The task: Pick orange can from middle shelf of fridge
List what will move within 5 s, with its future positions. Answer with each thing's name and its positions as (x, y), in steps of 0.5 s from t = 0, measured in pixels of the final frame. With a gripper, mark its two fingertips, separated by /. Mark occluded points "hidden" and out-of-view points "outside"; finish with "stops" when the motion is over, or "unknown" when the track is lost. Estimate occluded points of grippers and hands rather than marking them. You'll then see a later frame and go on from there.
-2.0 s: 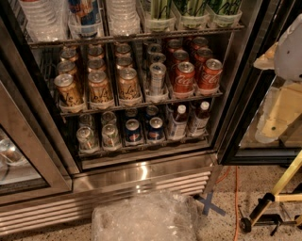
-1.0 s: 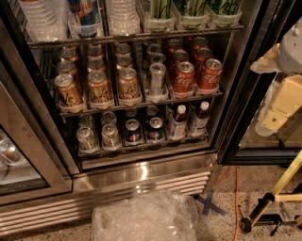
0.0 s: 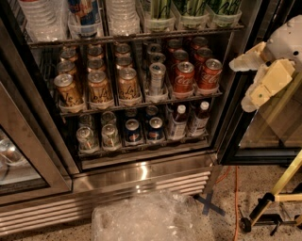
robot gripper with yellow fingers: (231, 65)/(246, 108) (232, 70)/(249, 114) (237, 84)/(256, 131) (238, 91)/(258, 140) (235, 95)/(256, 143) (236, 97)/(256, 146) (237, 97)/(255, 147) (239, 96)/(252, 149) (243, 93)/(243, 149) (240, 92)/(235, 149) (226, 92)/(226, 147)

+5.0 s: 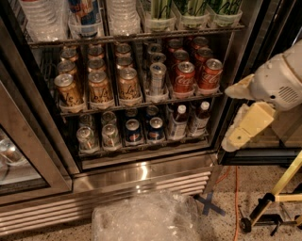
robot gripper with yellow fingers: (226, 92)/(226, 147) (207, 90)/(213, 145) (183, 88)/(191, 142) (176, 87)/(185, 141) (174, 87)/(179, 143) (164, 89)/(161, 151) (134, 98)/(120, 167) (125, 103)/(109, 177) (118, 101)/(101, 174) (106, 99)/(91, 170) (91, 96)/(78, 163)

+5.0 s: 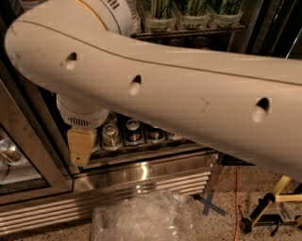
robot gripper with yellow fingers: (91, 96)/(78, 163) (89, 97)/(76, 165) (89, 100)/(73, 166) (93, 108)/(71, 168) (93, 109)/(68, 169) (87, 110)/(62, 169) (82, 107)/(54, 165) (82, 111)/(52, 168) (79, 115)/(53, 166) (76, 118)/(57, 162) (79, 120)/(62, 161)

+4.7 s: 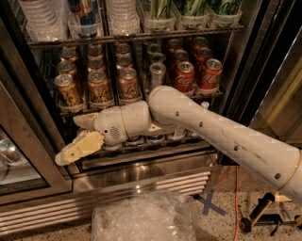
robot gripper with yellow fingers: (75, 120)/(58, 161) (81, 121)/(63, 161) (87, 122)/(68, 161) (107, 126)/(84, 163) (118, 126)/(94, 162) (127, 125)/(100, 160) (136, 124)/(109, 158) (148, 124)/(114, 157) (155, 124)/(116, 158) (160, 122)/(117, 157) (160, 120)/(115, 154)

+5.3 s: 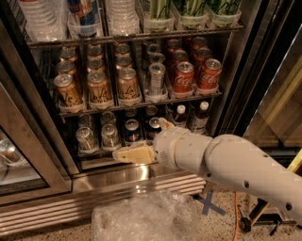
robot gripper with yellow fingers: (161, 120)/(114, 155) (164, 114)/(115, 149) (157, 112)/(108, 146) (148, 106)/(97, 139) (141, 95)/(86, 124) (133, 90)/(77, 121) (127, 89)/(72, 121) (124, 87)/(67, 115) (121, 88)/(65, 113) (119, 90)/(63, 113) (119, 91)/(61, 114)

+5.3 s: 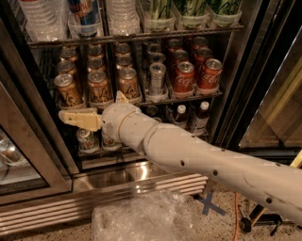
robot gripper with yellow fingers: (119, 93)/(60, 115) (120, 93)/(59, 114) (120, 94)/(58, 113) (123, 96)/(62, 114) (126, 98)/(66, 114) (126, 99)/(66, 113) (124, 94)/(65, 115) (123, 98)/(64, 115) (123, 100)/(64, 115) (124, 102)/(64, 114) (126, 104)/(65, 114)

